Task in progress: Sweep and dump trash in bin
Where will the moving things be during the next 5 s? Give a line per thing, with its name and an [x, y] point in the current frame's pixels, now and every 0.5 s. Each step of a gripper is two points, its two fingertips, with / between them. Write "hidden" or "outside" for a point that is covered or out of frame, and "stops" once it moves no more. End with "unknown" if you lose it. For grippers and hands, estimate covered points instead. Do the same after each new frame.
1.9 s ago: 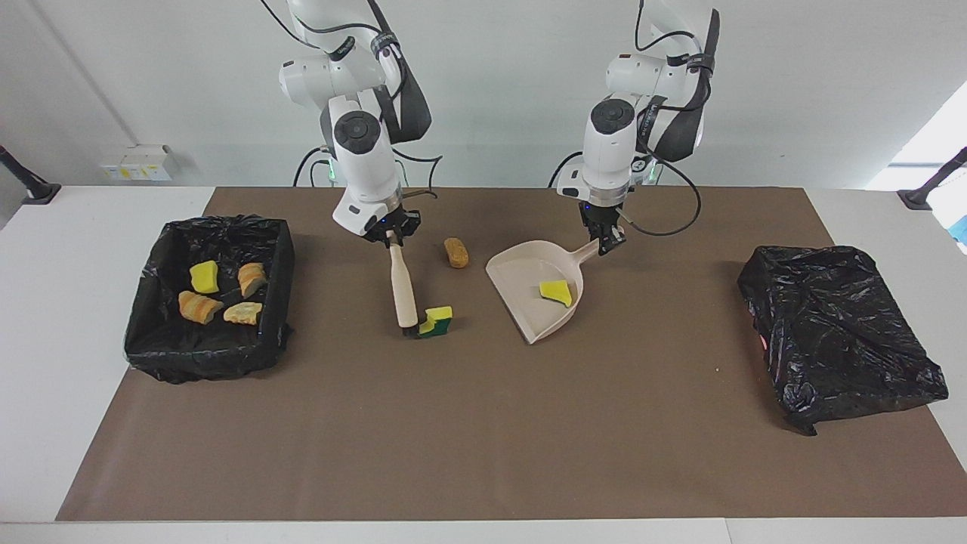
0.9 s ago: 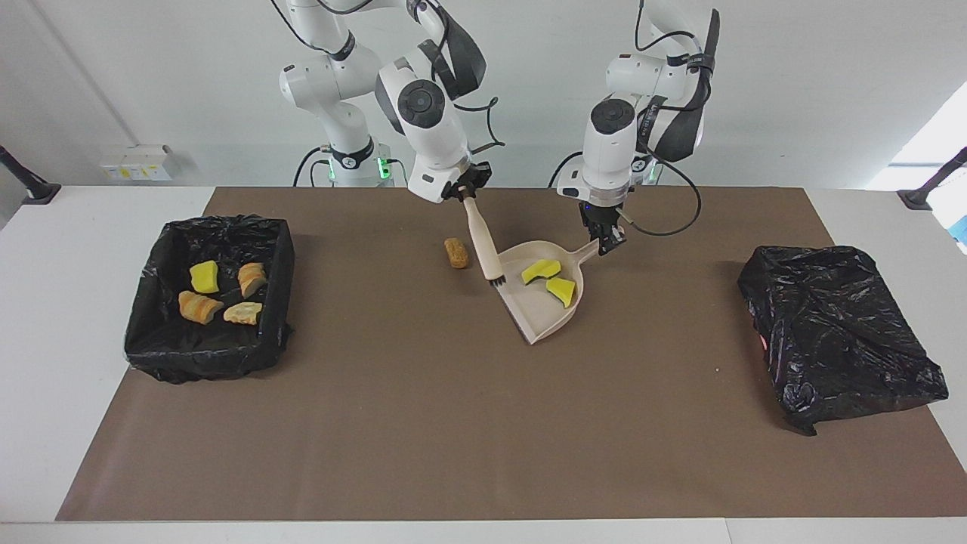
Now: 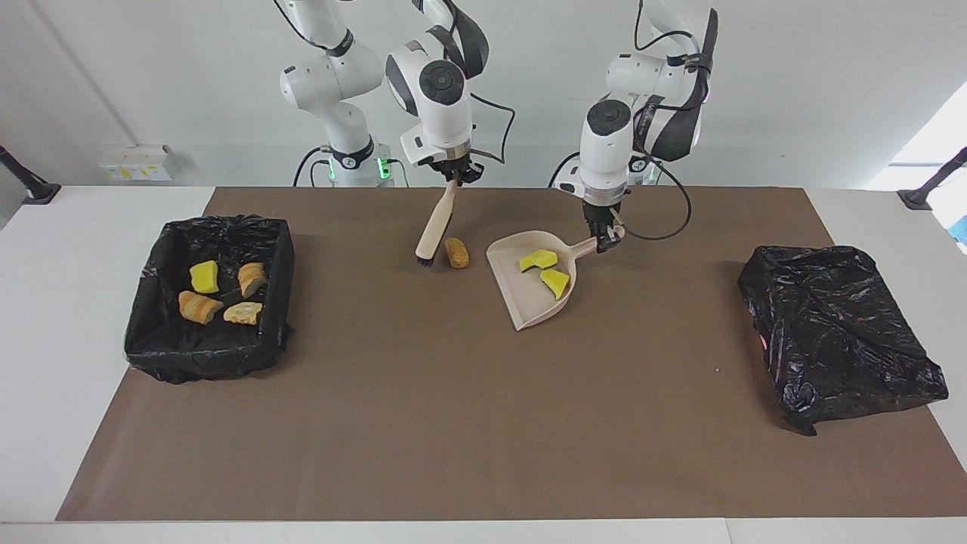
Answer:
beige hand brush: [437, 225] [464, 234] [489, 238] [489, 233] [476, 228] [495, 221] [510, 218] stops
beige dustpan: [535, 275] [534, 273] [533, 274] [537, 281] [577, 292] [658, 294] [763, 298] [851, 296] [881, 275] [879, 264] [891, 275]
yellow-green sponge piece: [538, 260] [536, 258] [540, 258] [551, 262] [587, 269] [664, 269] [760, 269] [840, 265] [875, 247] [880, 239] [871, 257]
yellow sponge wedge: [554, 283] [553, 281] [554, 281] [562, 288] [605, 296] [689, 297] [791, 297] [875, 291] [905, 272] [906, 267] [899, 286]
brown bread piece: [456, 252] [479, 262] [507, 273] [538, 288] [581, 299] [665, 302] [769, 306] [857, 303] [884, 284] [877, 275] [861, 297]
robot's left gripper: [592, 241]/[598, 250] [593, 241]/[598, 250] [593, 240]/[598, 250] [593, 241]/[601, 250] [620, 246]/[630, 254] [707, 230]/[720, 239] [791, 230]/[807, 238] [886, 215]/[904, 220] [916, 196]/[934, 203] [941, 194]/[958, 202] outside
robot's right gripper: [451, 176]/[459, 180] [467, 195]/[476, 198] [487, 205]/[496, 203] [470, 195]/[480, 192] [451, 187]/[461, 185] [486, 183]/[496, 182] [501, 186]/[510, 185] [492, 182]/[517, 182] [458, 176]/[499, 172] [395, 186]/[441, 176] [304, 203]/[355, 191]

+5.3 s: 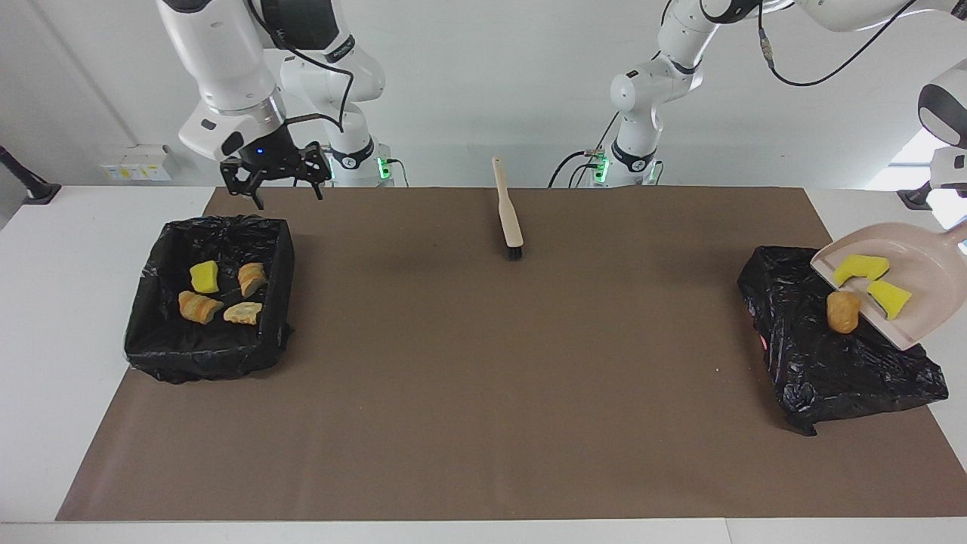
beige dustpan: [897, 281] [916, 280] [923, 281] [911, 264] [879, 254] [791, 274] [658, 293] [568, 312] [525, 328] [510, 338] [506, 343]
yellow-green sponge piece: [860, 269] [841, 317] [834, 324] [835, 325] [837, 323] hidden [837, 323] stops
yellow sponge wedge: [888, 298] [877, 308] [871, 314] [866, 313] [852, 307] hidden [852, 307] stops
brown bread piece: [843, 311] [801, 323] stops
robot's left gripper: outside outside outside outside [939, 160]/[962, 166] [797, 186]/[816, 189] [649, 217]/[665, 219] [542, 246]/[556, 247] [514, 264]/[528, 266] [512, 273]/[526, 275] [506, 278]/[519, 279]
robot's right gripper: [268, 206]/[322, 197] [206, 209]/[262, 208] [210, 190]/[264, 191] [213, 190]/[267, 191] [215, 191]/[269, 191] [215, 191]/[269, 191] [215, 191]/[269, 191] [220, 185]/[275, 185] [210, 187]/[265, 186] stops

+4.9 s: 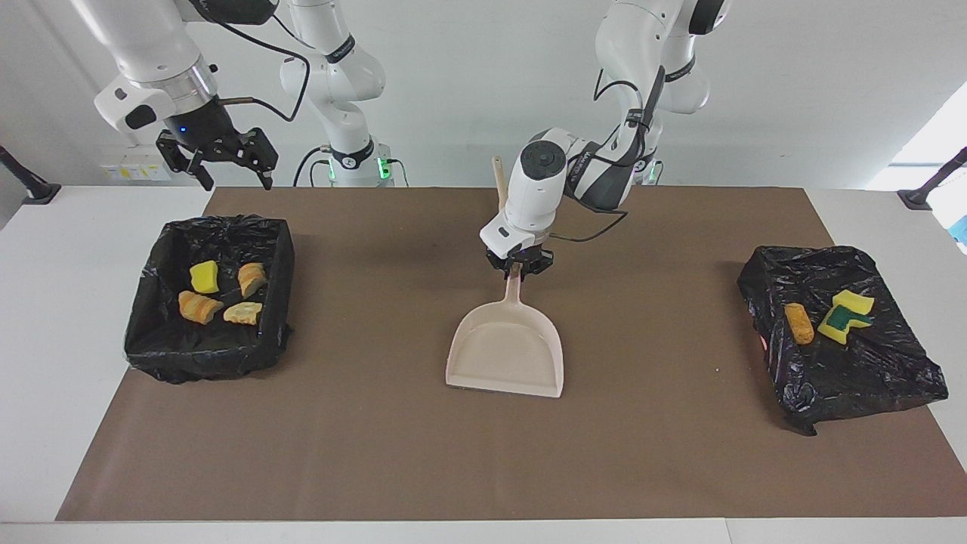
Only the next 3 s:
robot's left gripper: [507, 277]/[520, 279] [515, 279]/[547, 282] [600, 246]/[645, 246] [686, 228]/[733, 231] [734, 175]/[786, 176] [740, 174]/[794, 176] [744, 183]/[796, 185]

